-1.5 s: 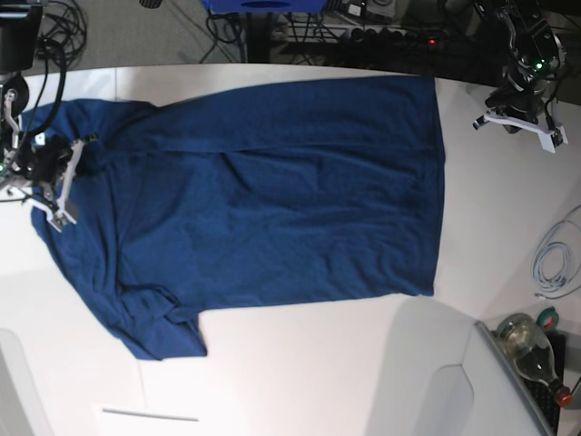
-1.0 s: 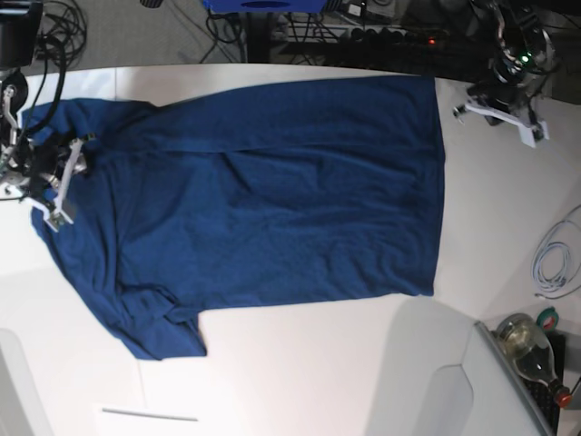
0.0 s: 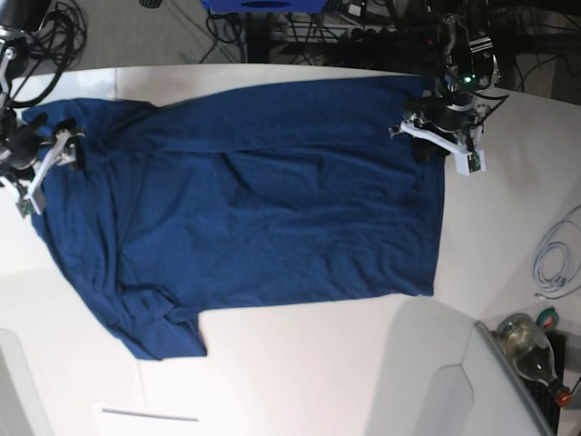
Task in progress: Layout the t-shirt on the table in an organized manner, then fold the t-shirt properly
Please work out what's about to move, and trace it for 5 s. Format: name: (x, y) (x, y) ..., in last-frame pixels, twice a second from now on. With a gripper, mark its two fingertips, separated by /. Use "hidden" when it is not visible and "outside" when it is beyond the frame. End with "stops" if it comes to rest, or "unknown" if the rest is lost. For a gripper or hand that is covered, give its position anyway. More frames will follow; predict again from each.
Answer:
robot's left gripper: (434, 153)/(416, 158) (424, 152)/(424, 152) (438, 173)/(438, 173) (457, 192)/(456, 192) (454, 187)/(453, 187) (451, 185)/(451, 186) (435, 203)/(434, 203) (427, 201)/(426, 201) (464, 140)/(434, 163) (451, 108)/(427, 132) (416, 129)/(409, 135)
robot's right gripper: (80, 171)/(45, 181) (80, 172)/(45, 181) (80, 172)/(46, 181) (82, 163)/(49, 172) (89, 164)/(55, 172) (64, 173)/(63, 174) (53, 189)/(51, 189) (75, 194)/(53, 199) (6, 167)/outside (14, 150)/outside (35, 128)/(16, 104)

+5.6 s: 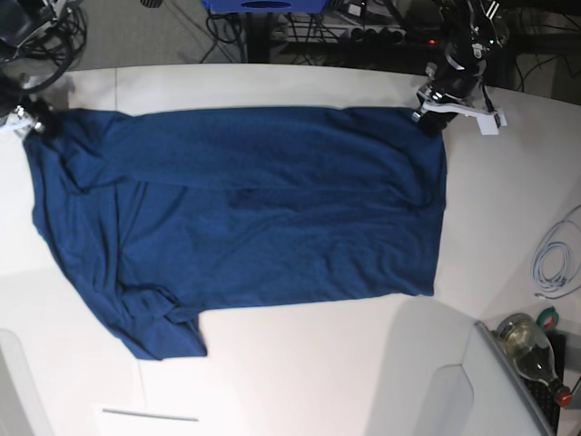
dark blue t-shirt: (239, 214) (238, 211) (238, 187) stops
robot's left gripper: (430, 132)/(428, 133) (451, 133)/(449, 134) (446, 114)/(445, 115) (454, 111)/(445, 117) (523, 128)/(499, 147) (433, 162)/(433, 162) (477, 142)/(476, 142) (495, 135)/(495, 135) stops
robot's right gripper: (52, 134)/(43, 125) (35, 117)/(34, 116) (49, 111)/(49, 110) (55, 119)/(38, 109) (28, 217)/(5, 213) (120, 290)/(96, 294) (155, 287)/(131, 291) (144, 292)/(143, 292) (131, 299)/(105, 298) (133, 292)/(114, 292) (124, 294)/(123, 294)

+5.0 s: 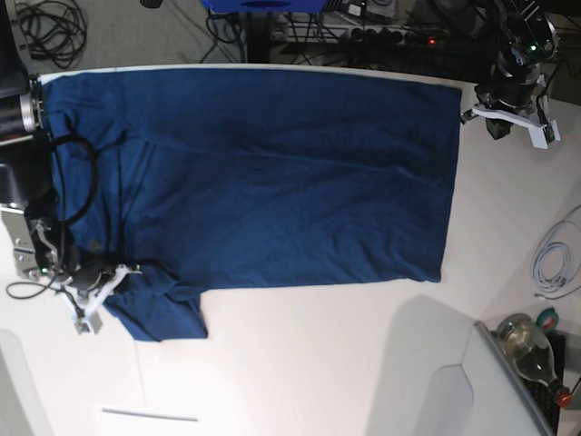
robot's left gripper: (494, 134)/(494, 134) (501, 136)/(501, 136) (502, 136)/(502, 136) (507, 122)/(507, 122) (511, 118)/(511, 118) (510, 118)/(510, 118) (509, 118)/(509, 118) (569, 78)/(569, 78) (568, 68)/(568, 68) stops
robot's right gripper: (124, 294)/(123, 294) (147, 262)/(146, 262) (226, 192)/(225, 193) (317, 169)/(316, 170) (348, 162)/(347, 162) (383, 153)/(382, 154) (375, 156)/(353, 181) (375, 125)/(355, 148) (388, 123)/(375, 136) (412, 139)/(411, 140) (413, 160)/(413, 161)

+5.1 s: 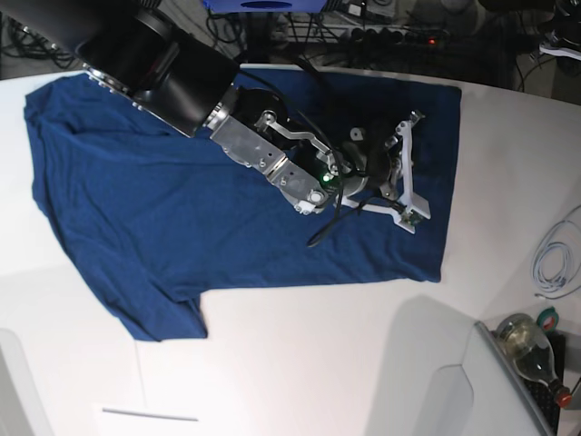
robot's left gripper: (566, 69)/(566, 69) (561, 72)/(561, 72) (481, 147)/(481, 147) (460, 179)/(433, 180) (417, 175)/(409, 175) (440, 158)/(438, 158) (467, 130)/(465, 130) (468, 141)/(442, 144) (456, 161)/(448, 161) (428, 143)/(428, 143) (453, 135)/(453, 135)
robot's right gripper: (415, 167)/(414, 168) (434, 182)/(413, 201) (373, 176)/(354, 198) (302, 194)/(280, 213) (305, 188)/(283, 206) (305, 187)/(283, 205) (302, 194)/(279, 212) (114, 312)/(93, 309) (69, 257)/(48, 253) (84, 290)/(66, 285) (83, 269)/(65, 264)

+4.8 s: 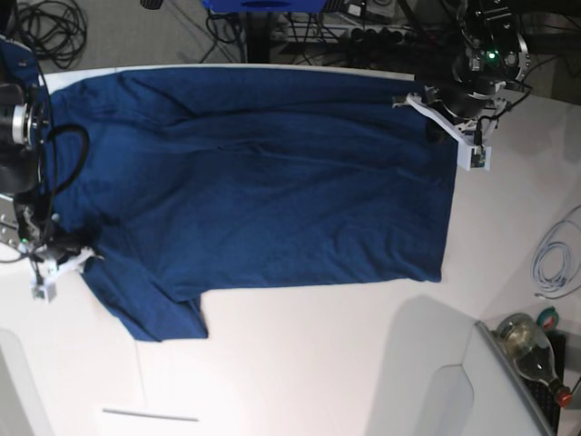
dark blue t-shirt: (240, 186) (240, 186) (241, 185) (245, 182) (245, 182) (245, 182) (243, 182) (237, 180) (242, 175) (243, 175) (252, 172)
robot's left gripper: (433, 137)/(433, 137) (462, 133)/(462, 133) (461, 136)/(461, 136) (462, 136)/(462, 136) (467, 133)/(466, 133) (467, 134)/(467, 134) (470, 134)/(469, 134) (466, 137)/(466, 137) (448, 135)/(448, 135) (421, 145)/(421, 145) (444, 128)/(444, 128)
robot's right gripper: (86, 273)/(68, 267) (74, 264)/(73, 264) (73, 266)/(72, 266) (112, 199)/(111, 199) (107, 294)/(84, 287) (125, 281)/(104, 271) (101, 307)/(100, 307) (132, 299)/(130, 299) (216, 199)/(190, 211) (110, 270)/(91, 260) (129, 282)/(113, 271)

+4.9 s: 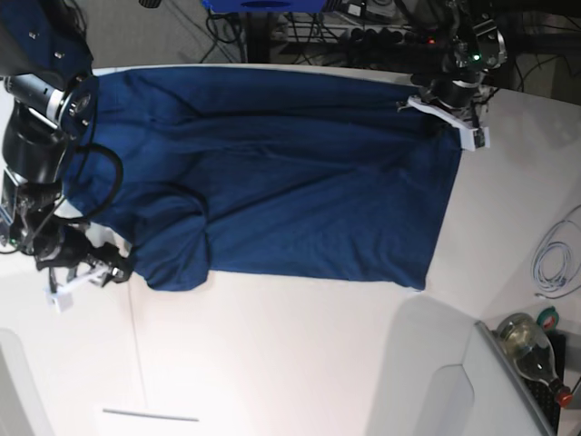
dark blue t-shirt: (248, 173) (270, 167) (270, 167) (268, 167) (270, 165) stops
robot's left gripper: (435, 130)/(435, 130) (442, 126)/(442, 126) (443, 127)/(443, 127) (455, 134)/(455, 134) (463, 140)/(463, 140) (506, 122)/(506, 122) (514, 120)/(514, 120) (504, 130)/(504, 130) (505, 135)/(504, 135) (506, 134)/(506, 134) (510, 119)/(510, 119)
robot's right gripper: (125, 281)/(109, 270) (170, 278)/(153, 269) (164, 274)/(163, 274) (119, 295)/(118, 295) (254, 271)/(253, 271) (248, 271)/(223, 275) (203, 248)/(185, 248) (192, 260)/(190, 260) (156, 293)/(155, 293) (240, 297)/(238, 298) (362, 201)/(340, 220)

